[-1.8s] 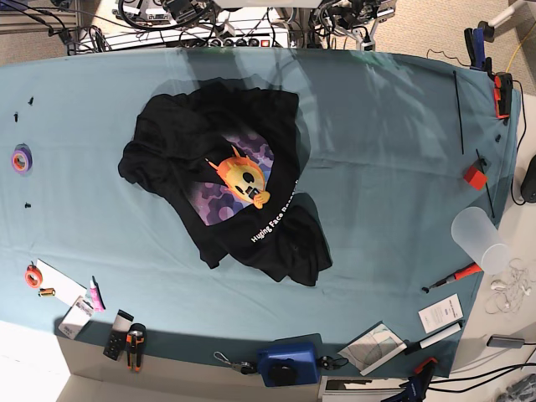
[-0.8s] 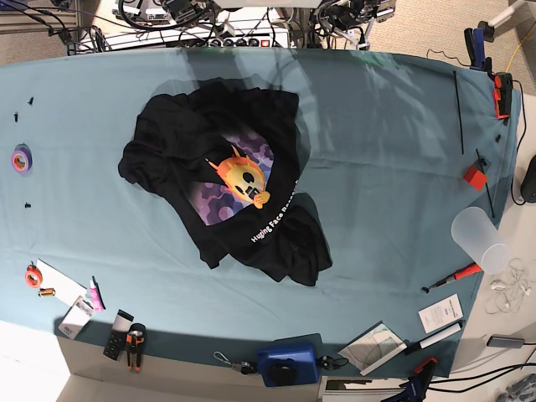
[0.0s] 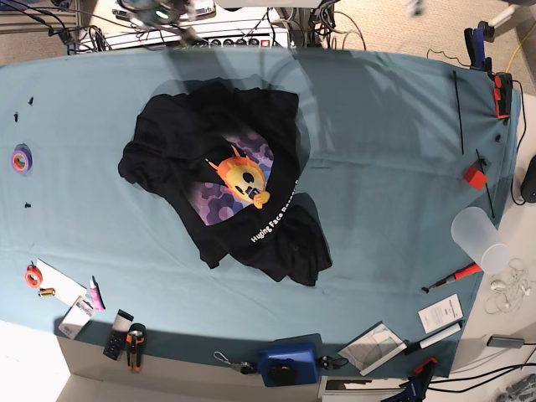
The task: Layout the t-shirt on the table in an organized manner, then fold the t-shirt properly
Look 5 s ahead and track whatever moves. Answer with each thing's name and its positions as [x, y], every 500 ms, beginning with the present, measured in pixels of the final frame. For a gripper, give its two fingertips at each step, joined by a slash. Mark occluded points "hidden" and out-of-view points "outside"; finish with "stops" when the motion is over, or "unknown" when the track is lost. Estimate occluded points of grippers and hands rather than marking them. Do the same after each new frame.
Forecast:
black t-shirt: [232, 173] [232, 173] [232, 173] [232, 173] [232, 173] [232, 173] [232, 175] [233, 179] [234, 183] [227, 202] [223, 211]
robot's left gripper: outside outside outside [422, 61]/[421, 61] [419, 92]/[391, 83] [418, 95]/[391, 86] [419, 103]/[391, 93] stops
robot's right gripper: outside outside [175, 9]/[175, 9] [149, 81]/[149, 81] [154, 84]/[135, 99] [148, 105]/[131, 120] [151, 100]/[134, 114] [176, 108]/[159, 123] [164, 160]/[161, 162] [85, 235]/[82, 236] [99, 275]/[97, 275]

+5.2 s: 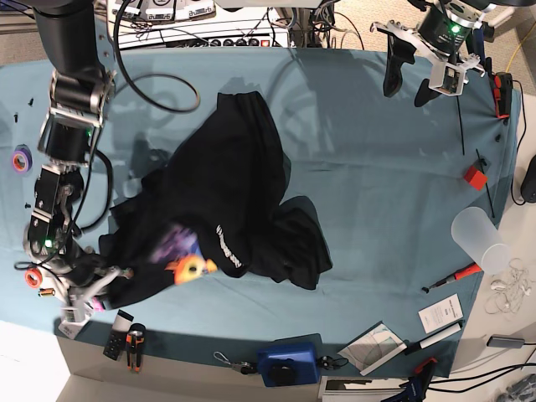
black t-shirt: [222, 213] [220, 213] [220, 213] [220, 213] [220, 213] [212, 212] [199, 206] [187, 200] [188, 201] [193, 204] [201, 207]
robot's left gripper: [418, 106]/[391, 96] [418, 106]/[391, 96] [418, 106]/[391, 97] [419, 115]/[391, 106] [419, 115]/[391, 106] [418, 115]/[390, 106] [310, 116]/[282, 89] [265, 114]/[237, 97] [260, 115]/[232, 105] [260, 116]/[258, 115] [321, 151]/[319, 150]
robot's right gripper: [113, 291]/[111, 291] [96, 309]/[81, 309] [124, 205]/[111, 207] [136, 204]/[121, 204] [132, 202]/[131, 202] [74, 260]/[73, 260] [17, 248]/[16, 248] outside outside outside [8, 227]/[7, 227]

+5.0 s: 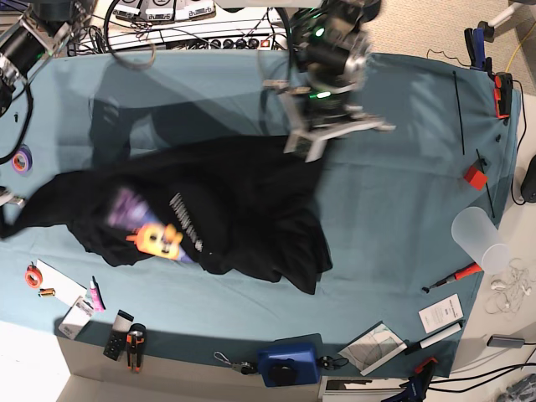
black t-shirt: [201, 207] [250, 202] [251, 183] [241, 214] [219, 264] [264, 295] [272, 283] [277, 280] [281, 264] [263, 252] [262, 245]
robot's left gripper: [321, 151]/[319, 150] [414, 140]/[411, 139] [427, 110]/[424, 109] [432, 210]/[430, 210] [509, 288]/[506, 289] outside outside outside outside [458, 342]/[456, 342] [392, 369]/[380, 366]
robot's right gripper: [8, 227]/[7, 227] [3, 192]/[2, 192] [21, 160]/[20, 161] [16, 209]/[15, 209] [2, 332]/[1, 332] outside outside outside outside [34, 332]/[34, 331] [66, 339]/[57, 338]

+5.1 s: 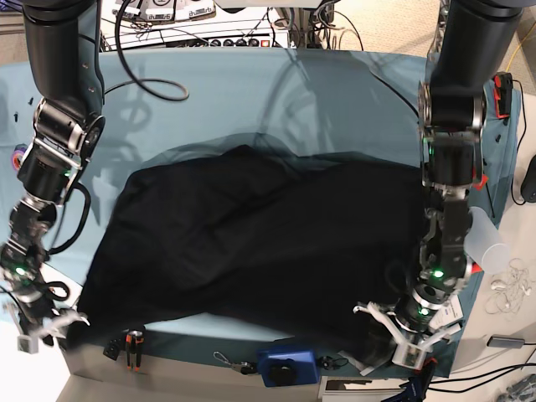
black t-shirt: [261, 245] [260, 240] [259, 236] [258, 234] [258, 234] [258, 234] [258, 234] [259, 234] [262, 235] [268, 235] [273, 236]
robot's left gripper: [395, 370]/[371, 364] [383, 371]/[356, 361] [384, 361]/[357, 352] [362, 350]/[351, 343] [431, 339]/[430, 339] [458, 242]/[457, 241] [529, 174]/[528, 174] outside stops
robot's right gripper: [71, 345]/[56, 343] [48, 352]/[33, 346] [60, 321]/[46, 315] [82, 355]/[68, 351] [72, 315]/[55, 315] [83, 219]/[68, 219] [93, 153]/[78, 152] [134, 174]/[121, 171] [142, 196]/[141, 196] [95, 205]/[93, 205] [107, 250]/[106, 250]

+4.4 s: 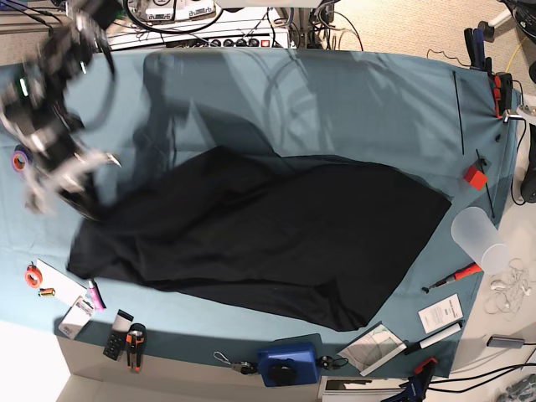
black t-shirt: [267, 235] [272, 236] [278, 237] [280, 237] [278, 237] [274, 237] [268, 237] [263, 237] [259, 237] [255, 238] [254, 238]
robot's right gripper: [104, 208]/[103, 208] [98, 242]/[97, 242] [151, 311]/[134, 312] [163, 309]/[146, 310] [174, 208]/[158, 209] [156, 221]/[155, 221] [141, 238]/[139, 239] [90, 232]/[89, 232] [128, 269]/[127, 268] [105, 312]/[89, 311] [108, 178]/[95, 177]

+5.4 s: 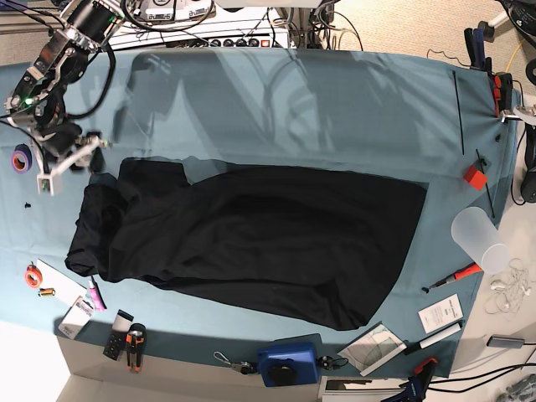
black t-shirt: [254, 238] [254, 238] [254, 238] [254, 238] [254, 238] [254, 238] [254, 238] [253, 237] [247, 220] [241, 189] [238, 156]
robot's left gripper: [534, 171]/[534, 171] [534, 173]/[533, 173] [534, 173]/[533, 173] [534, 173]/[533, 173] [475, 181]/[456, 174] [445, 192]/[426, 193] [431, 202]/[415, 206] [417, 190]/[416, 190] [438, 174]/[437, 174] [435, 126]/[434, 126] [438, 92]/[437, 92]
robot's right gripper: [106, 165]/[89, 164] [118, 172]/[101, 171] [138, 171]/[121, 170] [159, 181]/[147, 181] [150, 180]/[148, 180] [150, 179]/[148, 179] [150, 179]/[148, 179] [148, 191]/[145, 191] [108, 152]/[106, 152] [81, 93]/[79, 93] [78, 47]/[76, 47]

